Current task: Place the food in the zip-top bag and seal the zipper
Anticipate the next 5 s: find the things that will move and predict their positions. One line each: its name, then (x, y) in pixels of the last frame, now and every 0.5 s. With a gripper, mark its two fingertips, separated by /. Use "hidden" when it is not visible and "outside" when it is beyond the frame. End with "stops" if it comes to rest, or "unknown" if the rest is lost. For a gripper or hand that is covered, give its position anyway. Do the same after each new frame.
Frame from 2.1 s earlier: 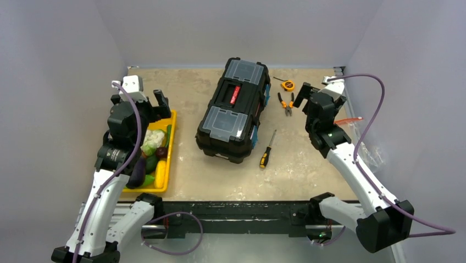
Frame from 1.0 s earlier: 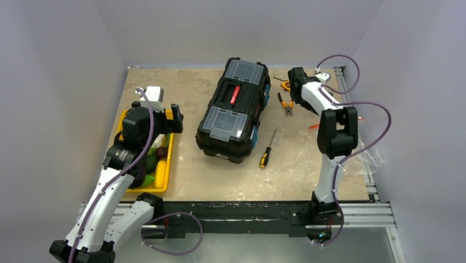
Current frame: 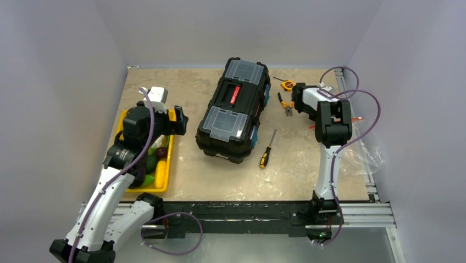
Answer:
clear zip-top bag with orange zipper: (349, 147) (349, 150) (347, 151) (338, 145) (315, 134) (296, 121) (288, 126) (287, 130) (286, 132) (286, 134) (286, 136)
robot's left gripper: (164, 115)/(187, 118) (165, 115)/(187, 118) (166, 115)/(188, 119) (167, 116)/(189, 119) (178, 118)/(198, 123) (224, 136)/(236, 138) (269, 128)/(281, 126) (272, 129)/(286, 128) (272, 122)/(290, 123) (275, 120)/(290, 122) (282, 125)/(282, 125)
robot's right gripper: (326, 121)/(334, 125) (329, 126)/(333, 128) (328, 130)/(328, 130) (322, 118)/(322, 118) (297, 108)/(297, 108) (292, 115)/(292, 115) (291, 123)/(291, 123) (293, 124)/(293, 124) (294, 126)/(294, 126) stops

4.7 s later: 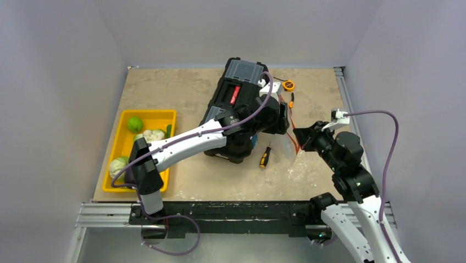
clear zip-top bag with orange zipper: (285, 134) (287, 137) (288, 139) (290, 142) (300, 139) (311, 137) (319, 136) (297, 147) (290, 149) stops
robot's left gripper: (277, 123)/(288, 125) (283, 126)/(283, 126) (282, 131)/(282, 131) (268, 136)/(268, 136) (271, 140)/(283, 144) (228, 130)/(247, 141) (173, 144)/(195, 152) (164, 158)/(187, 160) (153, 158)/(176, 153) (152, 155)/(170, 145) (154, 157)/(166, 146)
robot's right gripper: (294, 129)/(294, 129) (294, 129)/(295, 129) (295, 124)/(298, 124) (317, 122)/(317, 122) (309, 125)/(309, 125) (306, 124)/(306, 124) (326, 120)/(326, 120) (280, 140)/(280, 140) (281, 136)/(281, 136) stops

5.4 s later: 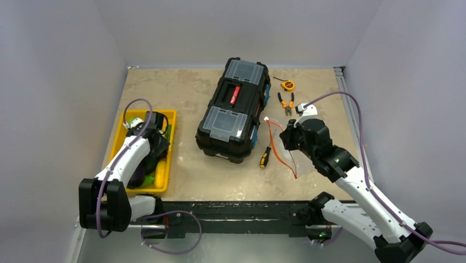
dark red round fruit: (162, 153) (167, 136) (237, 151) hidden hidden hidden hidden hidden (301, 157) stops
robot's left gripper: (157, 156)/(163, 150) (160, 138)/(166, 132) (243, 154)/(248, 156) (274, 148)/(281, 149) (279, 145)/(286, 146) (272, 147)/(288, 148) (262, 144)/(277, 148) (191, 142)/(213, 149) (147, 156)/(172, 155) (149, 159)/(168, 156) (154, 163)/(164, 162)

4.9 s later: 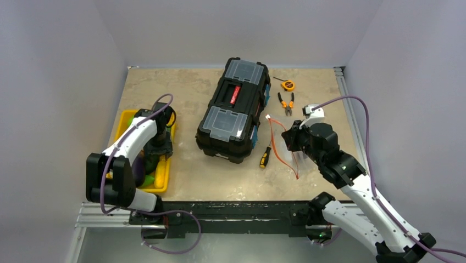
yellow corn cob: (160, 174) (160, 174) (161, 174) (157, 167) (158, 165) (160, 167) (160, 167) (160, 167) (162, 159) (196, 141) (252, 143)
robot's left gripper: (153, 162)/(165, 160) (154, 165)/(165, 163) (162, 167)/(163, 167) (155, 158)/(156, 158) (154, 144)/(154, 144) (151, 149)/(162, 146) (155, 164)/(166, 162) (156, 163)/(166, 163) (156, 156)/(159, 156) (190, 138)/(192, 137) (253, 141)/(254, 142)

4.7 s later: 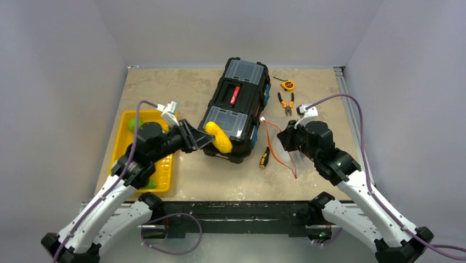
clear zip-top bag with orange zipper: (287, 147) (280, 144) (277, 144) (279, 144) (283, 144) (286, 145) stops
dark red round fruit: (296, 155) (286, 154) hidden hidden hidden (278, 151) (278, 151) (278, 150) (276, 151) (273, 151) (277, 149)
yellow corn cob: (218, 137) (274, 146) (274, 146) (278, 149) (285, 155) (288, 160) (287, 160) (287, 159) (283, 160) (278, 160) (286, 160)
robot's left gripper: (212, 138)/(214, 137) (267, 145)/(269, 147) (267, 144)/(270, 146) (267, 146)/(278, 150) (256, 146)/(273, 151) (195, 136)/(216, 140) (153, 152)/(173, 147) (150, 156)/(161, 153) (147, 156)/(159, 155) (146, 158)/(162, 158) (140, 162)/(157, 161)
robot's right gripper: (278, 135)/(278, 135) (274, 131)/(274, 131) (278, 129)/(278, 129) (278, 130)/(278, 130) (285, 130)/(285, 130) (289, 131)/(289, 131) (289, 132)/(289, 132) (289, 132)/(289, 132) (289, 132)/(289, 132) (291, 132)/(291, 132) (293, 132)/(293, 132)

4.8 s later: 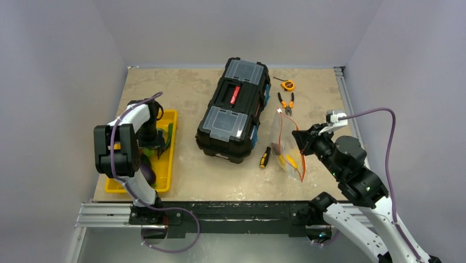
yellow plastic tray: (143, 151) (143, 151) (143, 151) (143, 151) (144, 151) (144, 152) (145, 152) (146, 152) (149, 148) (152, 143) (154, 144)
purple eggplant: (146, 169) (148, 171) (150, 173) (150, 174) (150, 174) (150, 175) (150, 176) (151, 176) (155, 172) (160, 167) (161, 168)
white cauliflower: (149, 142) (149, 141) (148, 141) (148, 141) (149, 141) (151, 140) (152, 140) (153, 140) (155, 136) (157, 132) (158, 133)
long green chili pepper: (168, 139) (168, 139) (168, 139) (168, 139) (168, 140) (169, 142) (171, 143) (172, 144) (173, 140) (175, 136) (178, 138)
round green fruit: hidden hidden hidden hidden hidden (139, 124) (144, 123) (147, 122) (146, 120) (146, 116) (149, 116)
pale green cabbage: hidden hidden hidden (125, 170) (124, 170) (122, 169) (122, 168) (123, 167) (127, 164) (132, 160) (133, 160)
dark green avocado: (146, 161) (146, 161) (145, 161) (145, 161) (145, 161) (146, 162) (146, 162) (147, 161) (150, 158) (154, 154) (154, 155)
light green gourd: (142, 184) (141, 184) (140, 185) (140, 185) (139, 185) (138, 185) (138, 185) (138, 185) (143, 181) (148, 175) (149, 175)
robot's left gripper: (140, 161)/(158, 159) (141, 162)/(158, 161) (144, 154)/(154, 152) (146, 141)/(159, 138) (161, 125)/(168, 122) (167, 129)/(176, 126) (172, 129)/(179, 127) (170, 129)/(180, 126) (169, 114)/(179, 111) (169, 119)/(177, 117) (174, 126)/(184, 125)

